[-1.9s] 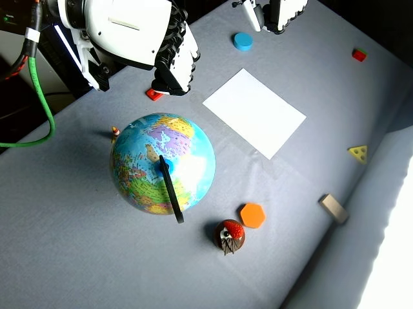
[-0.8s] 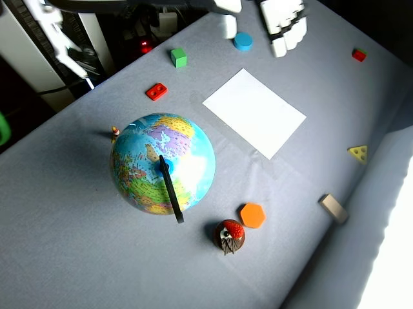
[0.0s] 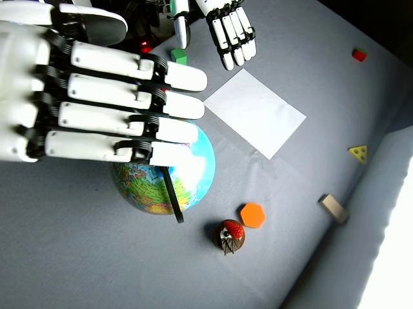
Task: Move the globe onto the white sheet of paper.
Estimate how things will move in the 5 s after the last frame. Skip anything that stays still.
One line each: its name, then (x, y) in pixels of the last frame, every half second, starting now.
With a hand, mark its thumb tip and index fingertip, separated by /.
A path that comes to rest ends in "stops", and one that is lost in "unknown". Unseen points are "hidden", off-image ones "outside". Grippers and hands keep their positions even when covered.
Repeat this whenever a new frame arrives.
globe on black stand: (163, 165) (163, 165) (163, 165) (163, 165) (163, 165) (163, 165) (167, 163) (176, 160) (190, 152) (213, 140) (228, 131)
left robot hand: (125, 27)/(206, 82) (90, 87)/(164, 192) (69, 217)/(107, 302) (67, 167)/(118, 215) (76, 174)/(134, 197) (82, 190)/(141, 199) (94, 190)/(148, 195) (115, 186)/(159, 191) (136, 177)/(171, 182) (158, 164)/(189, 170) (175, 150)/(203, 158)
right robot hand: (183, 48)/(230, 70) (181, 55)/(225, 77) (173, 61)/(217, 86) (169, 59)/(212, 86) (169, 58)/(211, 86) (169, 59)/(211, 86) (169, 60)/(211, 87) (168, 61)/(211, 88) (168, 64)/(211, 91) (171, 69)/(213, 97) (172, 73)/(212, 100)

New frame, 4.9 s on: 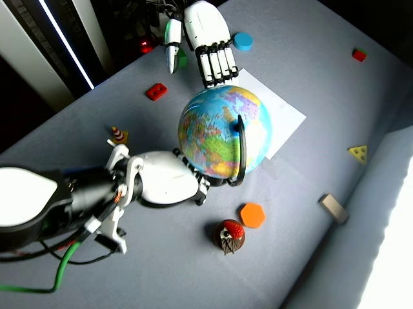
globe on black stand: (225, 135) (243, 119) (247, 115) (265, 102) (278, 84) (283, 80) (278, 82) stops
left robot hand: (170, 154)/(199, 161) (192, 133)/(217, 144) (196, 130)/(222, 141) (214, 116)/(237, 127) (228, 98)/(249, 111) (230, 92)/(252, 106) (216, 92)/(237, 105) (195, 77)/(225, 96) (172, 75)/(206, 102) (164, 75)/(198, 104) (164, 73)/(198, 101)
right robot hand: (172, 73)/(212, 100) (171, 73)/(212, 100) (170, 73)/(212, 102) (171, 73)/(212, 100) (172, 71)/(213, 98) (174, 71)/(216, 97) (175, 70)/(217, 95) (172, 66)/(215, 92) (166, 65)/(209, 93) (154, 67)/(199, 99) (158, 68)/(193, 94)

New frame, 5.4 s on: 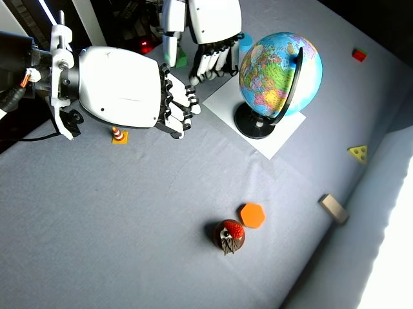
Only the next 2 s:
left robot hand: (163, 73)/(196, 100) (161, 74)/(193, 98) (159, 75)/(190, 97) stops
right robot hand: (172, 66)/(193, 84) (179, 64)/(199, 78) (186, 61)/(204, 73) (189, 60)/(206, 70) (189, 59)/(207, 69)

